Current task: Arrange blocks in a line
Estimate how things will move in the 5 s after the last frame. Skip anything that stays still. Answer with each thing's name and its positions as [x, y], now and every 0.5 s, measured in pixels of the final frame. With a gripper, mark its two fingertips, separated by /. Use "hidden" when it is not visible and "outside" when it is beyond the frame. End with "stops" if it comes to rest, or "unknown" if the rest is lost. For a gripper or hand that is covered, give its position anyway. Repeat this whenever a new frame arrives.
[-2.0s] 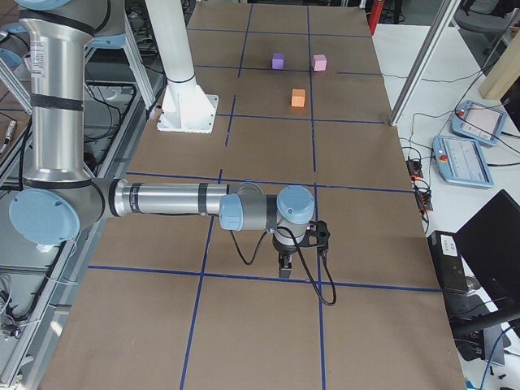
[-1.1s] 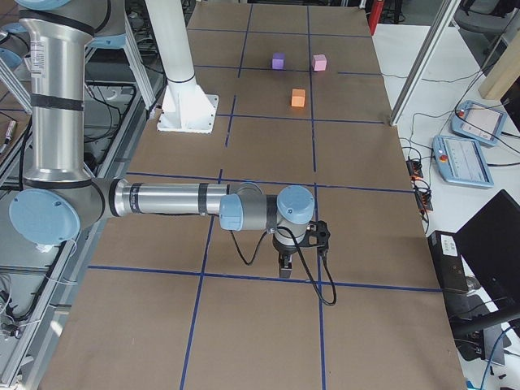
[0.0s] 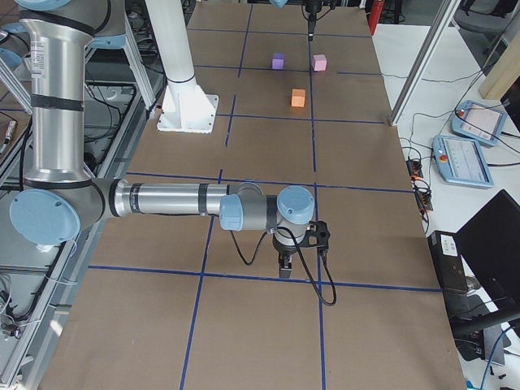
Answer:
orange foam cube: [298, 98] [298, 98] [298, 98] [298, 98] [298, 98] [298, 98] [298, 98] [299, 92] [300, 82] [301, 71] [302, 59]
robot's left gripper: [308, 35]/[307, 43] [298, 61]/[298, 71] [295, 81]/[295, 92] [293, 88]/[293, 98] [293, 91]/[294, 101] [292, 93]/[293, 104] [293, 95]/[294, 105] [295, 96]/[296, 103] [291, 76]/[292, 82] [289, 62]/[290, 67] [297, 53]/[297, 58]

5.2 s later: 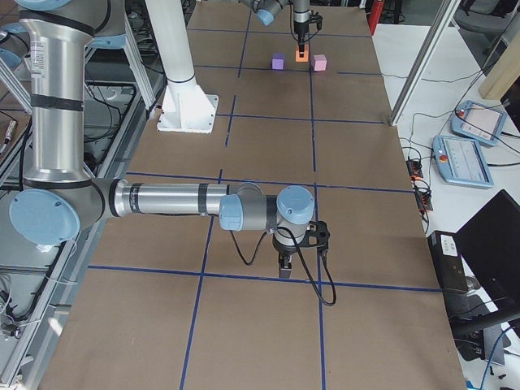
robot's left gripper: [298, 53]/[298, 59] [298, 54]/[298, 59] [299, 56]/[299, 61] [296, 57]/[297, 62] [294, 58]/[294, 63] [293, 59]/[293, 64] [293, 58]/[293, 64] [294, 56]/[294, 65] [304, 39]/[304, 47] [318, 5]/[313, 13] outside

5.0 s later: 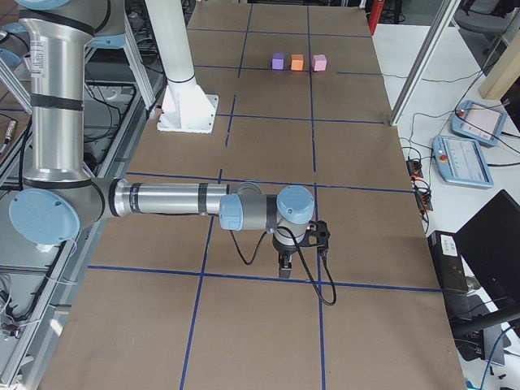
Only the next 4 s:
robot's left gripper: outside outside/[294, 0] outside/[290, 0] stops

